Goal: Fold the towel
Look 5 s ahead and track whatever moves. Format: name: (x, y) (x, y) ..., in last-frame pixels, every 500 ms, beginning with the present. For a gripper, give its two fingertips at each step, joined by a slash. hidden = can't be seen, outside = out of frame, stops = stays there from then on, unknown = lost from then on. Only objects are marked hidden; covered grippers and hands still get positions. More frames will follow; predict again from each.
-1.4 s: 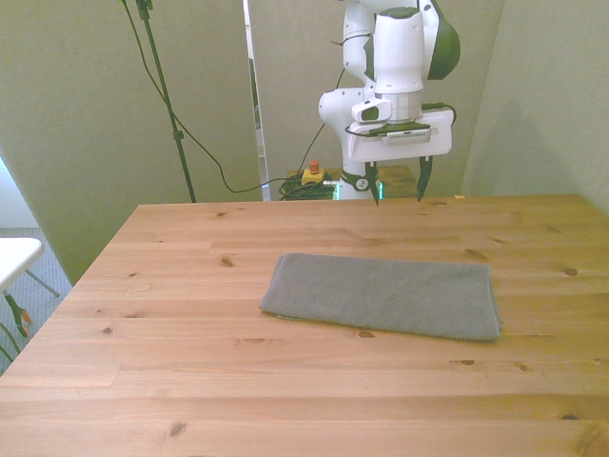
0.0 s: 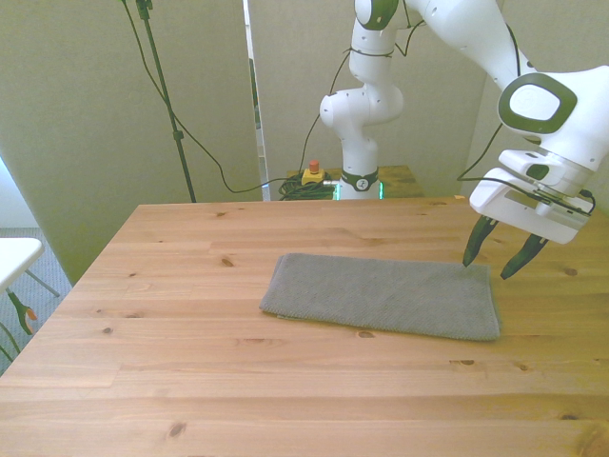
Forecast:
gray towel: (383, 296) (383, 296) (383, 296) (383, 295) (383, 292) (382, 289) (377, 283) (363, 280) (337, 282) (311, 284) (295, 285)
gripper: (469, 262)/(504, 273) (473, 271)/(505, 284) (440, 274)/(474, 290) (432, 276)/(468, 291) (444, 280)/(467, 288) (452, 270)/(464, 274) (447, 256)/(448, 256) (388, 217)/(389, 217) (294, 204)/(294, 204) (272, 227)/(272, 227) (280, 209)/(298, 206)

